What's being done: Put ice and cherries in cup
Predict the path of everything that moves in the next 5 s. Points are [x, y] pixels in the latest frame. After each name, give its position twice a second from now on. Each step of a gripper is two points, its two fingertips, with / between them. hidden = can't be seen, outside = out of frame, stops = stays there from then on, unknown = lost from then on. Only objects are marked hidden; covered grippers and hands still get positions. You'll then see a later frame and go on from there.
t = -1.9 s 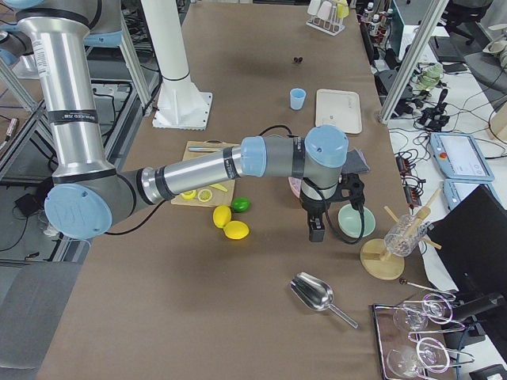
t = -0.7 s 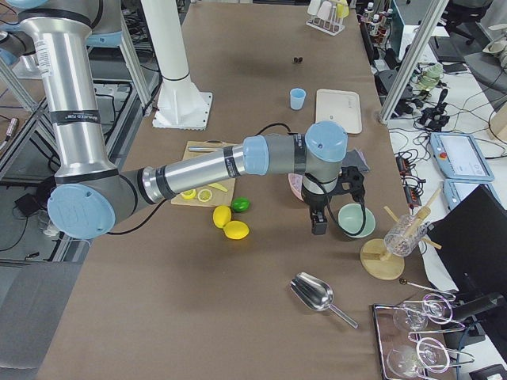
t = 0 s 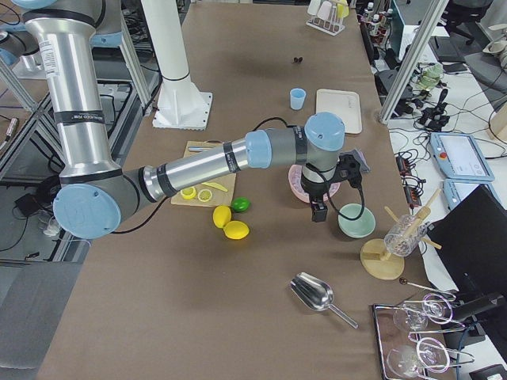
clear ice cube: hidden hidden [314, 188] [314, 188] [314, 188] [314, 188] [312, 187] [312, 186] [315, 174] [315, 143] hidden
robot's right gripper: [308, 193]/[316, 219] [307, 182]/[320, 201] [308, 179]/[323, 196] [311, 167]/[325, 182] [309, 177]/[321, 190] [308, 178]/[318, 189] [308, 181]/[314, 188] [308, 181]/[311, 185] [316, 170]/[318, 175] [320, 140]/[321, 145] [307, 104]/[307, 108]

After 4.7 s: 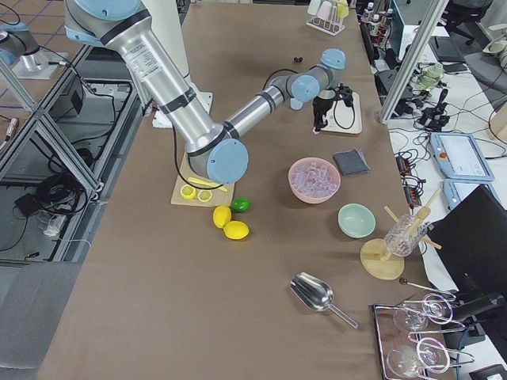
clear ice cube: [300, 187] [300, 187] [300, 187] [300, 187] [300, 187] [300, 187] [300, 187] [300, 187] [300, 187] [300, 185] [301, 171]
robot's right gripper: [316, 126]/[317, 130] [303, 93]/[302, 97] [297, 83]/[297, 87] [297, 82]/[296, 89] [296, 104]/[298, 117] [297, 152]/[303, 166] [296, 169]/[301, 184] [297, 171]/[302, 184] [297, 172]/[300, 186] [299, 176]/[302, 187] [301, 170]/[303, 179]

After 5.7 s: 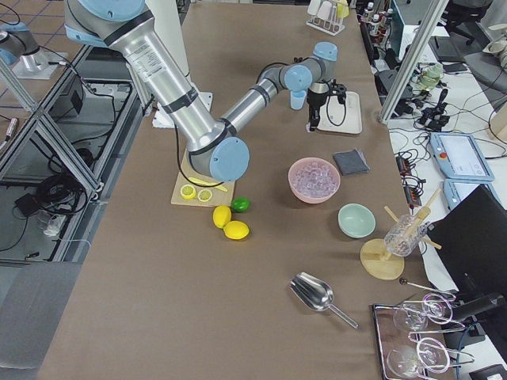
clear ice cube: [309, 128] [300, 100] [295, 92] hidden hidden hidden hidden hidden hidden hidden hidden
robot's left gripper: outside outside outside outside outside outside [304, 4]/[303, 11] [305, 27]/[304, 35] [297, 52]/[296, 60] [297, 58]/[296, 65] [299, 59]/[299, 60]
robot's right gripper: [310, 122]/[311, 129] [303, 90]/[301, 96] [297, 85]/[296, 92] [298, 87]/[297, 93] [298, 87]/[297, 96] [309, 90]/[309, 104] [333, 124]/[338, 142] [329, 189]/[337, 215] [292, 222]/[296, 250] [289, 228]/[293, 256] [287, 227]/[291, 256]

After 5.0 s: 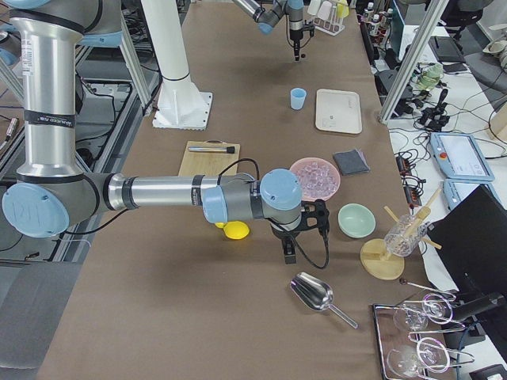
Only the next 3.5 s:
pair of dark cherries: [300, 58] [307, 64] [309, 73] [303, 84] [298, 94] hidden hidden hidden
robot's left gripper: [298, 59]/[298, 61] [310, 60]/[310, 62] [305, 79]/[305, 81] [296, 89]/[296, 90] [294, 88]/[296, 92] [303, 65]/[307, 71] [315, 16]/[316, 22] outside

